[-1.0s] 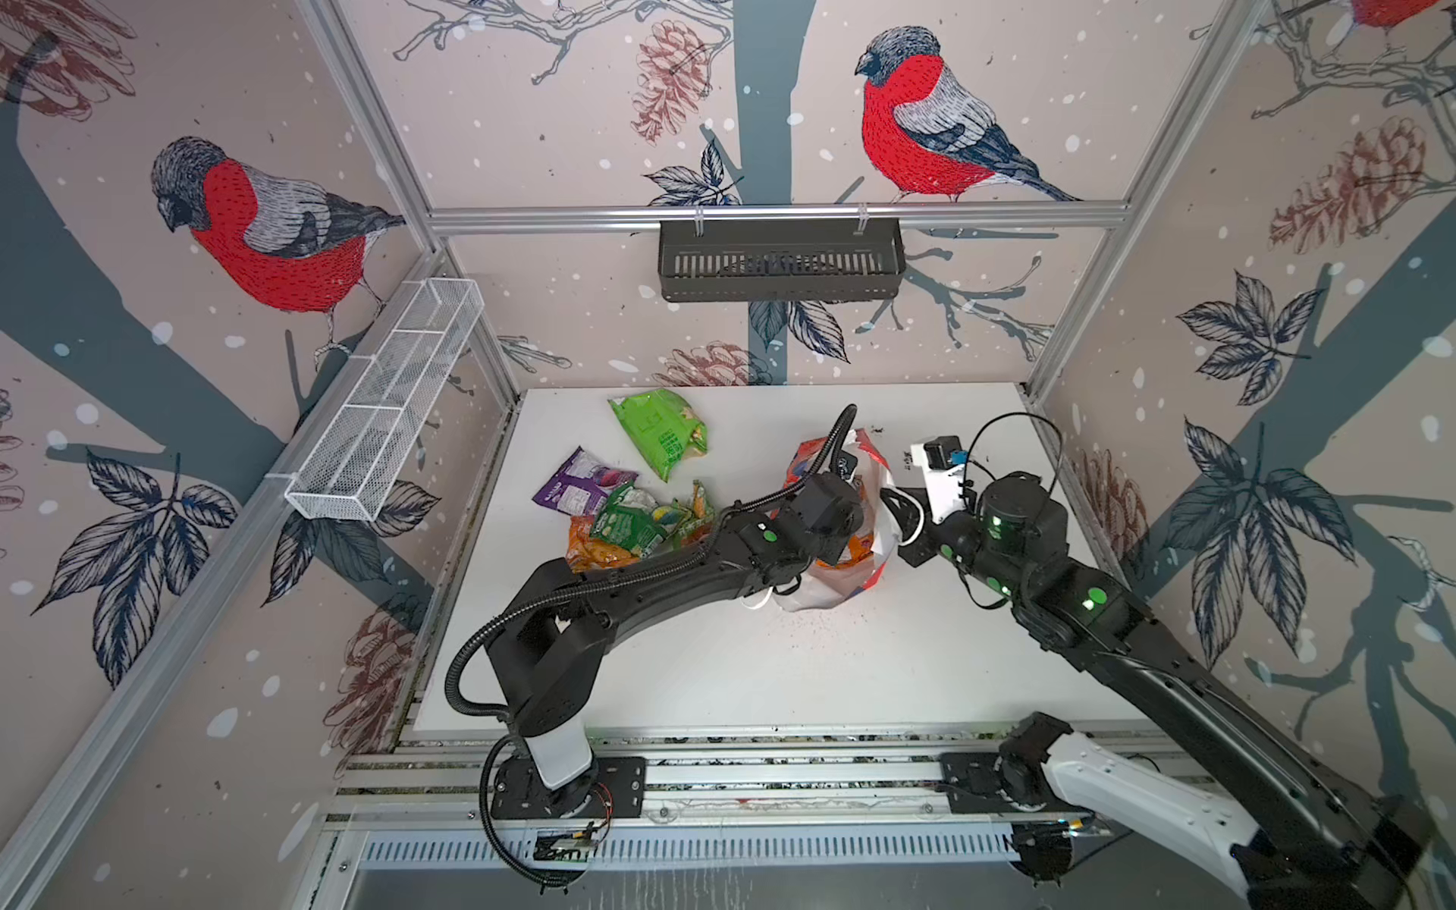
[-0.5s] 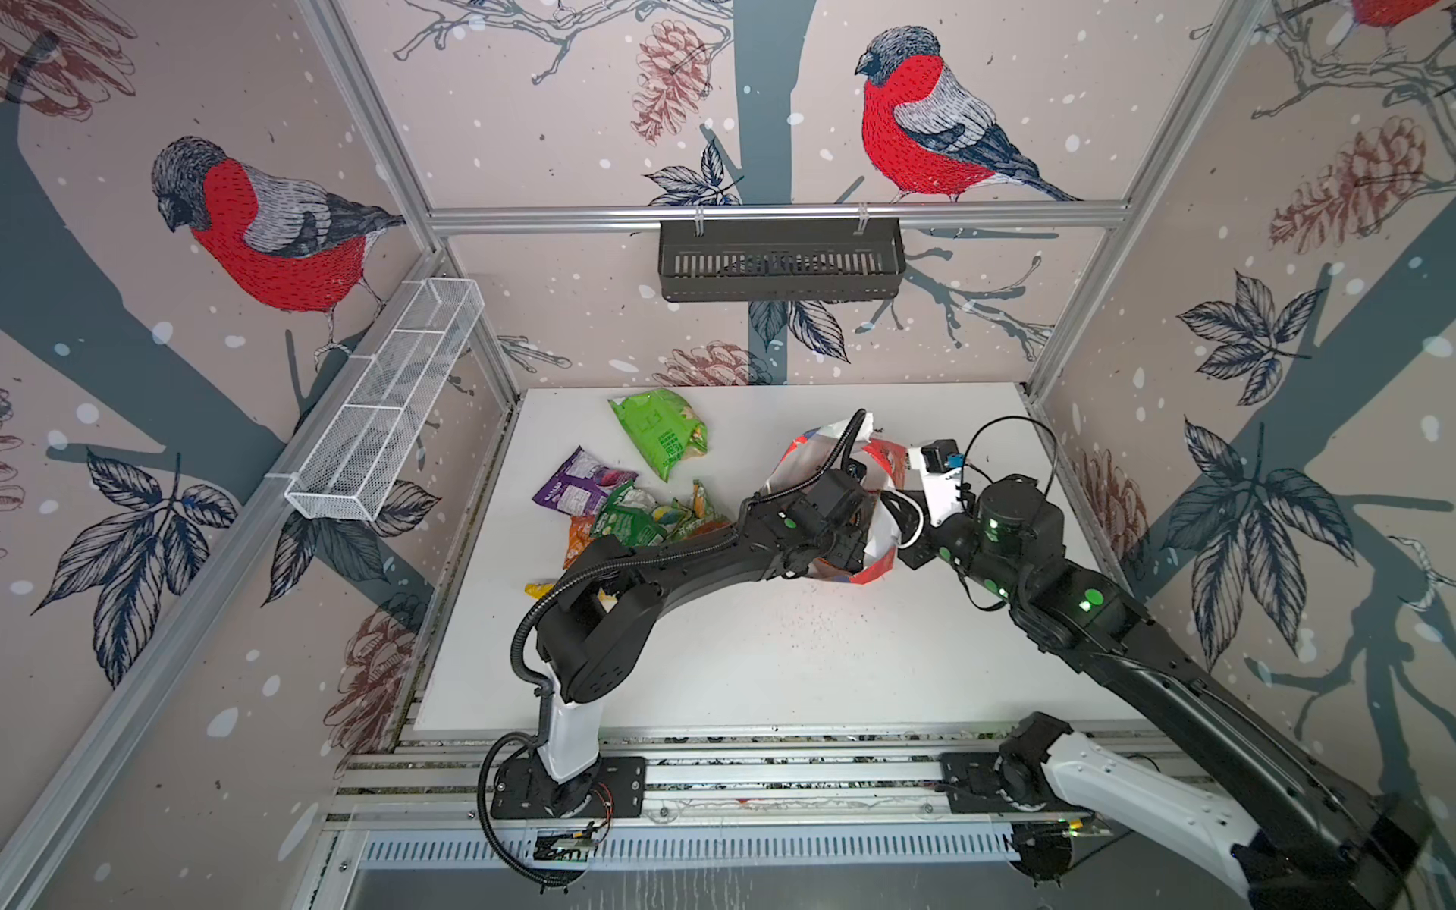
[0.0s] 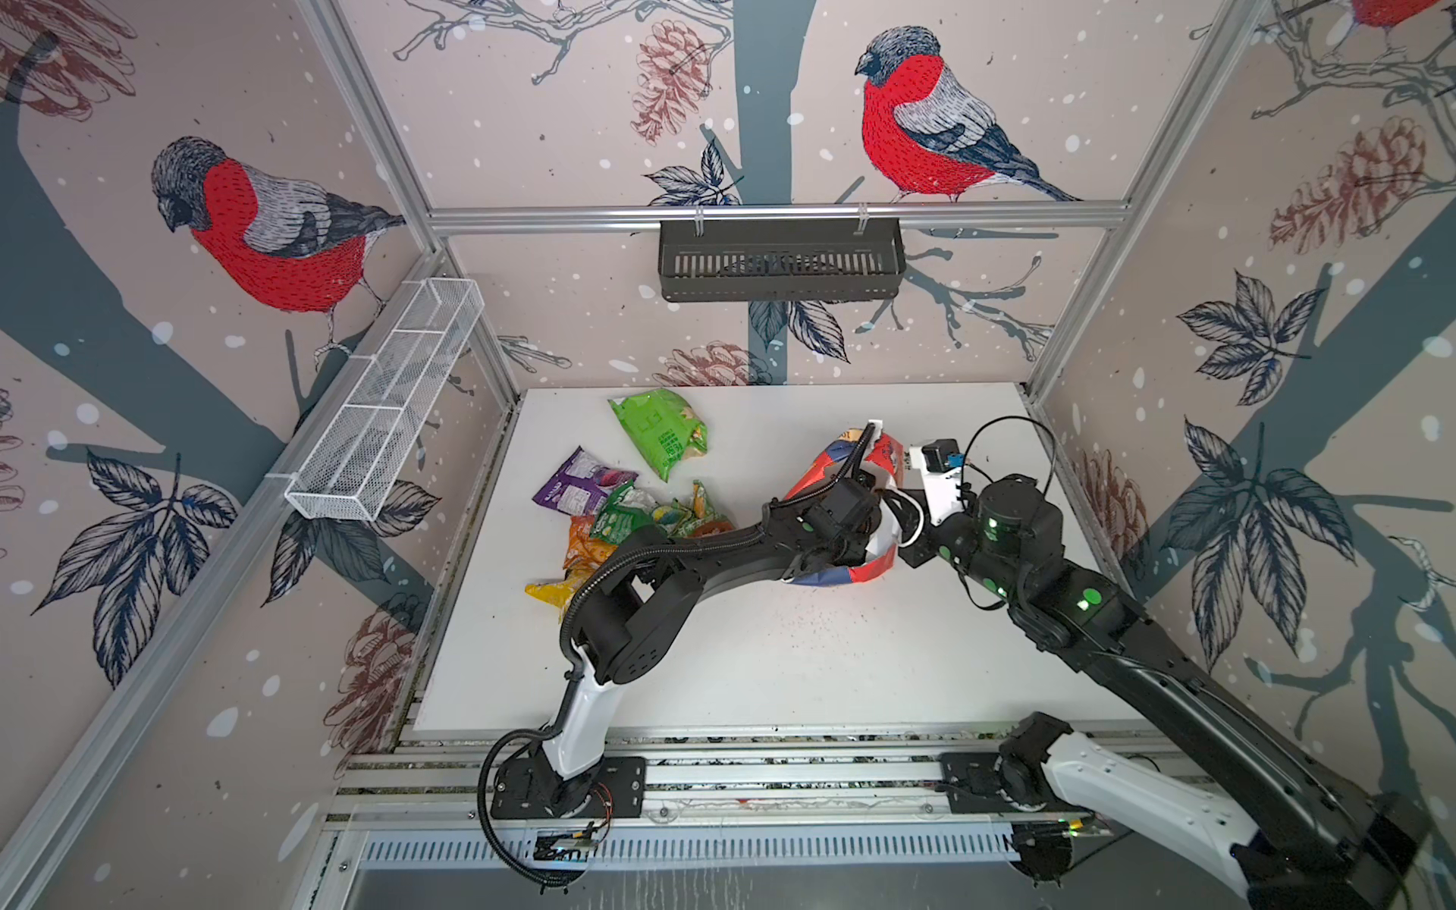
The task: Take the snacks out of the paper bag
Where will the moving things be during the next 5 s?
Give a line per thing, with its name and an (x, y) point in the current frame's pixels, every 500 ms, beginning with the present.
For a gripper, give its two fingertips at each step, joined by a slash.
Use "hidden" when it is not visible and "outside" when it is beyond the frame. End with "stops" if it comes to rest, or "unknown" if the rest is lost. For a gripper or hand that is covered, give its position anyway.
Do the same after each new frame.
red paper bag: (844, 505) (849, 505) (846, 502) (844, 498) (842, 500) (844, 490) (857, 485) (872, 469) (884, 440) stops
orange and white snack packet: hidden hidden hidden hidden (858, 503) (854, 493) (849, 479) (800, 445) (713, 431) (681, 470) (683, 490)
green and red snack packet: (692, 519) (692, 519) (690, 518) (687, 516) (685, 516) (685, 516) hidden (703, 532) (703, 530) (704, 531) (744, 577)
dark green snack packet: (626, 519) (626, 519) (627, 520) (628, 521) (628, 521) (627, 521) (624, 519) hidden (648, 530) stops
yellow snack packet: (557, 591) (557, 591) (557, 591) (557, 591) hidden hidden (557, 591) hidden (591, 596) stops
robot's left gripper: (826, 525)/(871, 552) (840, 532)/(859, 542) (848, 537)/(849, 537) (847, 525)/(848, 526) (840, 514)/(842, 515) (834, 498)/(836, 498) (822, 490)/(824, 491) (797, 467)/(799, 468) (680, 443)/(682, 443) (663, 460)/(664, 460) (634, 452)/(688, 446)
robot's right gripper: (883, 494)/(884, 493) (888, 494)/(889, 494) (890, 494)/(891, 494) (884, 489)/(886, 489) (885, 492)/(887, 491) (887, 485)/(888, 485) (899, 470)/(901, 470) (920, 457)/(922, 457) (926, 424)/(928, 424) (944, 410)/(952, 412) (944, 394)/(999, 408)

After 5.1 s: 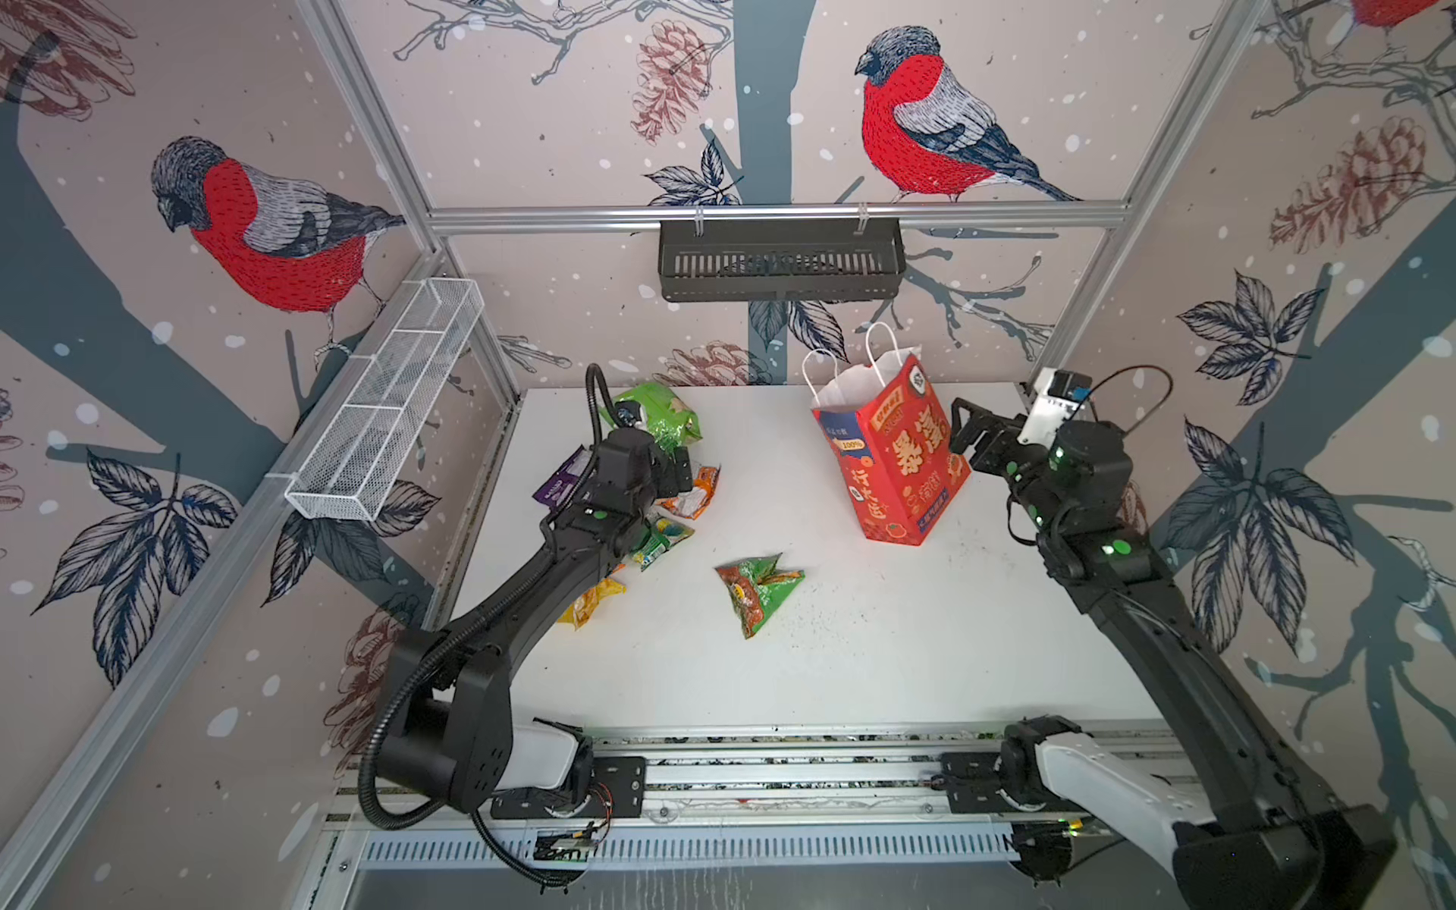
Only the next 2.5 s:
red paper bag: (889, 444) (812, 439) stops
robot's left gripper: (627, 456)/(682, 451) (578, 503)/(635, 500) (557, 534)/(613, 526) (547, 517)/(604, 505) stops
robot's right gripper: (957, 402)/(1014, 417) (996, 494)/(1057, 519) (1010, 513)/(1068, 546) (1007, 504)/(1066, 534) (987, 497)/(1045, 519) (980, 506)/(1039, 524)

